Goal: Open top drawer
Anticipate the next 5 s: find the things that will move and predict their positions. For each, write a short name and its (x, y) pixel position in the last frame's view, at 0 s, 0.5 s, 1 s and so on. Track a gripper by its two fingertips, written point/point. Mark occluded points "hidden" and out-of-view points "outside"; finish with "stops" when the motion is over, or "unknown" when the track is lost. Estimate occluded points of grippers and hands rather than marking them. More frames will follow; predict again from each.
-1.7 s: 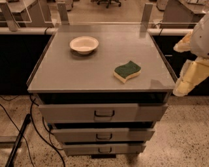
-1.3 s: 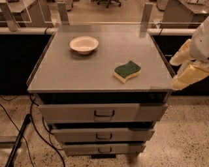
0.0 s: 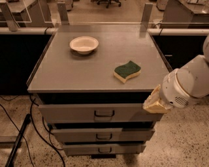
gripper with yellow fingers: (144, 104)/(144, 108) (140, 111)/(140, 115) (136, 118)/(136, 121) (137, 118)/(137, 122) (138, 114)/(136, 134) (139, 108)/(135, 146) (140, 102)/(133, 152) (137, 102)/(131, 149) (136, 100)/(128, 145) (135, 98)/(129, 140) (134, 95)/(130, 135)

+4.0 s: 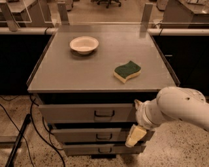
gripper with yellow fingers: (136, 100)/(128, 145) (135, 98)/(129, 140) (134, 95)/(130, 135) (133, 97)/(131, 137) (134, 99)/(131, 138) (134, 99)/(132, 138) (135, 100)/(133, 138) (136, 100)/(135, 138) (137, 101)/(136, 138) (138, 102)/(136, 139) (138, 102)/(137, 139)

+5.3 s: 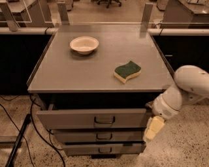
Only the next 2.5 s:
gray top drawer: (103, 114) (103, 117) (103, 118) (103, 118) (103, 120) (103, 123)
gripper with yellow fingers: (146, 105)/(147, 140) (153, 109)/(155, 141) (154, 111)/(158, 142) (153, 112)/(158, 142) (155, 116)/(163, 143) (159, 122)/(170, 146)

